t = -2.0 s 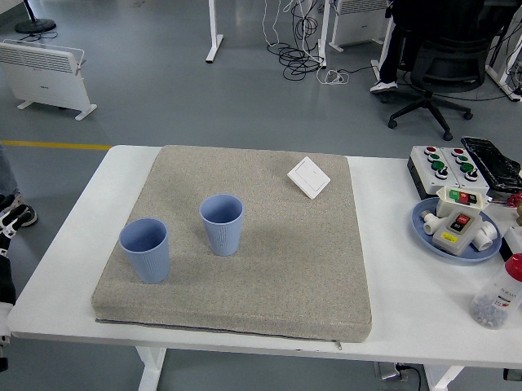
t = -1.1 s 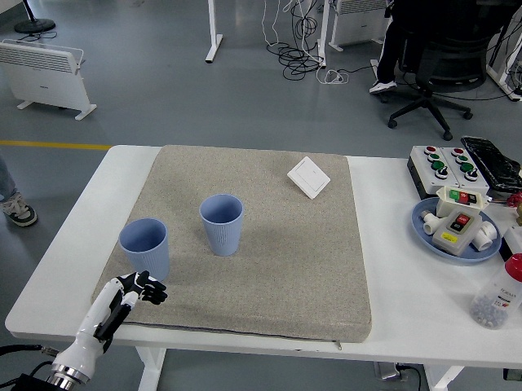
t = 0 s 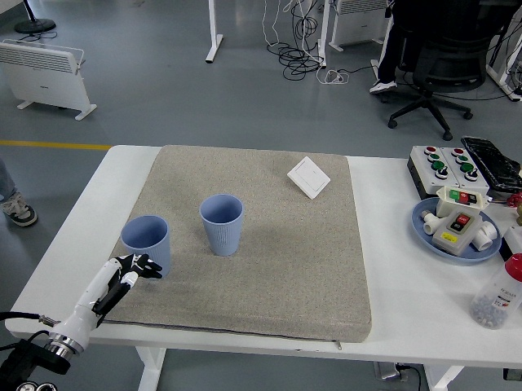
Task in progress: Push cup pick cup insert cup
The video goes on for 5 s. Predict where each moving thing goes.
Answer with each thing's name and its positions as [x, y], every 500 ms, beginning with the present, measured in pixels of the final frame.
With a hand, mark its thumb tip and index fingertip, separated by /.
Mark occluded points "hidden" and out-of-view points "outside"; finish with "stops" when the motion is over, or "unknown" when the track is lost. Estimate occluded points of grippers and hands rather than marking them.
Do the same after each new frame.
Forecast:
blue ribbed plastic cup: [148, 246] [148, 244] [151, 236] [153, 228] [158, 219] [161, 213] [162, 206] stops
white and black robot hand: [146, 256]/[161, 268] [150, 257]/[165, 270] [152, 247]/[166, 259] [156, 238]/[169, 250] [165, 227]/[177, 240] [175, 221]/[185, 235] [175, 213]/[184, 227] [175, 215]/[184, 230] [171, 204]/[180, 217] [206, 181]/[205, 181] [248, 222]/[246, 177]

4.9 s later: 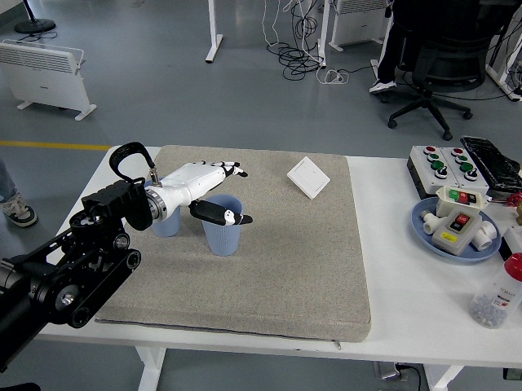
blue ribbed plastic cup: [222, 223] [222, 223] [221, 222] [219, 222] [225, 224] [224, 225] [225, 210] [203, 167] [153, 143] [150, 160] [153, 168]
white and black robot hand: [251, 220]/[246, 175] [237, 233]/[243, 187] [228, 235]/[241, 193] [224, 234]/[240, 194] [229, 236]/[245, 197] [229, 237]/[245, 198] [229, 223]/[246, 182] [207, 180]/[224, 137] [160, 156]/[171, 112] [157, 171]/[168, 129] [160, 178]/[170, 137]

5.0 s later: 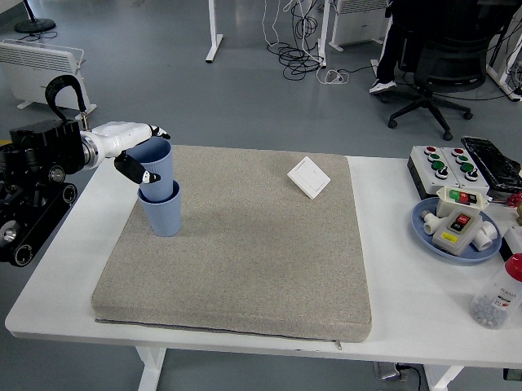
blue ribbed plastic cup: [153, 168] [154, 170] [155, 175] [159, 192] [161, 199] stops
white and black robot hand: [160, 178]/[170, 137] [161, 181]/[170, 141] [160, 175]/[163, 138] [150, 140]/[136, 114] [96, 116]/[98, 109] [25, 137]/[39, 132] [0, 191]/[20, 178] [0, 211]/[30, 198] [12, 211]/[45, 199] [26, 213]/[59, 203] [28, 217]/[55, 209]

